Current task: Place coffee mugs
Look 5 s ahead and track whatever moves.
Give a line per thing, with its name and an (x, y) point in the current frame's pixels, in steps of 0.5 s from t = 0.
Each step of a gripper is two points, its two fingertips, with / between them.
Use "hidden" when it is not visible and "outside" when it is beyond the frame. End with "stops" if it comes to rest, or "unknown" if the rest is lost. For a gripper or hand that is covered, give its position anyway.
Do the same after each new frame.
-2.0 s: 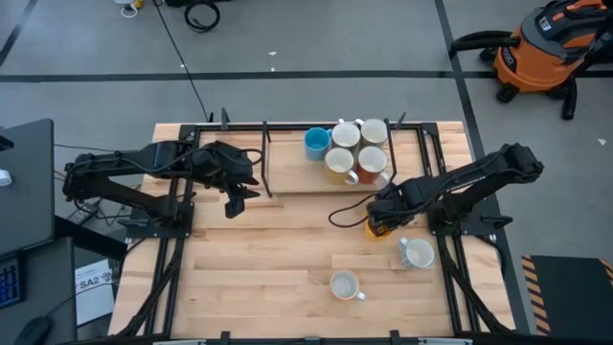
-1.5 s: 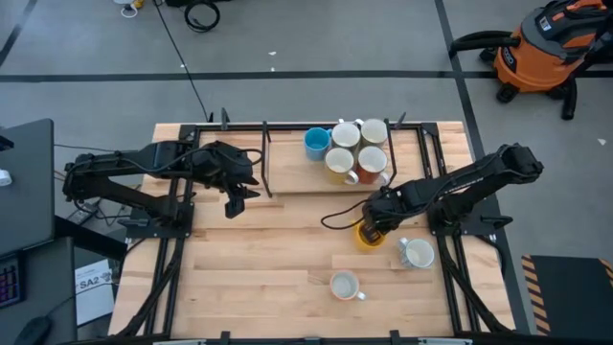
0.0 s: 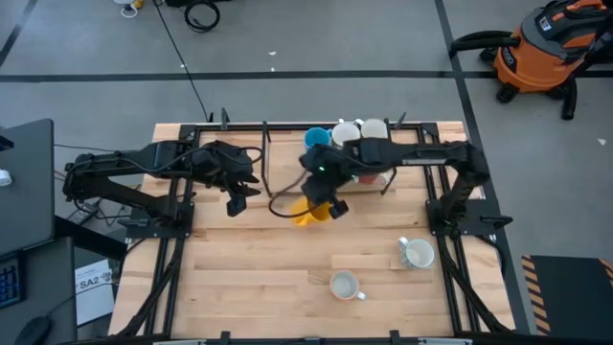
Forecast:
bright yellow mug: (311, 210) (308, 195) (307, 182) (307, 176) (306, 175) (305, 172) (304, 170) (302, 168) stops
robot's right gripper: (307, 199)/(306, 197) (298, 183)/(296, 181) (299, 172)/(298, 171) (301, 166)/(299, 165) (299, 167)/(297, 166) (299, 163)/(297, 161) (296, 162)/(294, 160) (296, 162)/(292, 158) (289, 159)/(285, 154) (289, 152)/(285, 147) (295, 161)/(292, 155)

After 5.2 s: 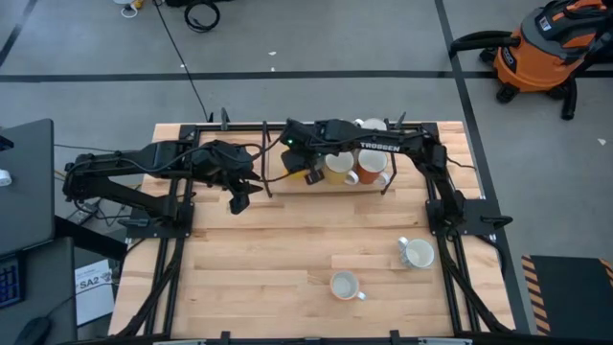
bright yellow mug: (298, 165) (300, 165) (306, 169) (311, 170) stops
robot's right gripper: (295, 162)/(292, 156) (305, 167)/(303, 161) (316, 164)/(313, 158) (317, 161)/(314, 156) (297, 160)/(295, 154) (289, 169)/(287, 163) (294, 168)/(292, 162) (294, 166)/(292, 160) (302, 158)/(300, 151) (346, 166)/(347, 159) (399, 197)/(402, 192)

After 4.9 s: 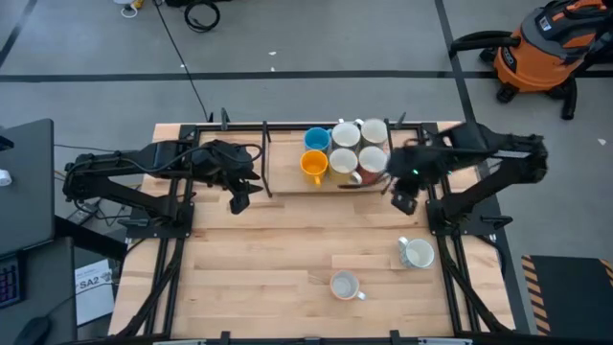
white mug with blue pattern: (417, 253) (417, 253) (417, 253) (417, 253) (416, 253) (408, 254) (387, 253) (344, 233) (322, 222) stops
robot's right gripper: (388, 191)/(391, 184) (422, 217)/(425, 212) (419, 232)/(421, 227) (420, 242)/(420, 236) (417, 245)/(417, 239) (414, 245)/(415, 243) (395, 243)/(395, 242) (357, 226)/(358, 225) (323, 210)/(324, 208) (320, 216)/(320, 214) (319, 217)/(319, 213)

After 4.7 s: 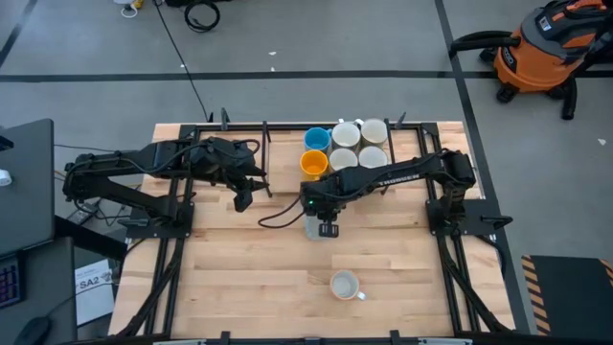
robot's left gripper: (267, 174)/(269, 185) (267, 174)/(269, 185) (270, 172)/(272, 183) (305, 183)/(307, 193) (335, 221)/(337, 233) (330, 232)/(332, 243) (327, 231)/(330, 242) (324, 234)/(327, 244) (324, 236)/(325, 239) (331, 240)/(332, 242) (320, 188)/(320, 189)
robot's right gripper: (320, 217)/(320, 214) (319, 218)/(319, 212) (321, 212)/(321, 205) (366, 188)/(366, 180) (402, 176)/(401, 168) (409, 174)/(408, 166) stops

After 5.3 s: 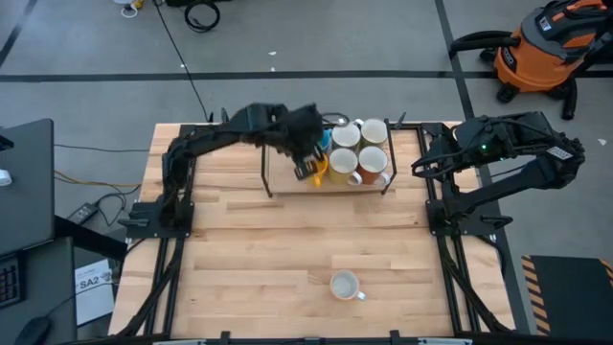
robot's left gripper: (309, 152)/(310, 154) (289, 136)/(290, 137) (294, 144)/(295, 146) (296, 148)/(296, 149) (295, 146)/(297, 150) (293, 143)/(298, 152) (294, 138)/(299, 147) (316, 152)/(322, 161) (320, 217)/(326, 227) (328, 254)/(336, 263) (330, 261)/(337, 269)

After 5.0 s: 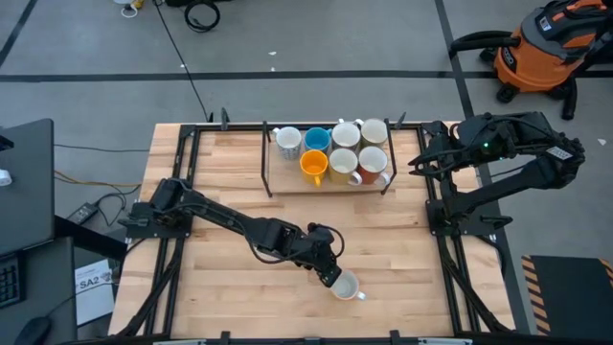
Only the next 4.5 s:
peach mug with white handle: (346, 286) (346, 286) (336, 280) (326, 274) (312, 241) (294, 190) (290, 181) (286, 171) stops
robot's left gripper: (330, 261)/(337, 269) (331, 267)/(338, 275) (325, 273)/(332, 280) (320, 266)/(321, 267) (317, 227)/(317, 229) (296, 178)/(296, 180) (290, 158)/(290, 160) (284, 156)/(284, 158) stops

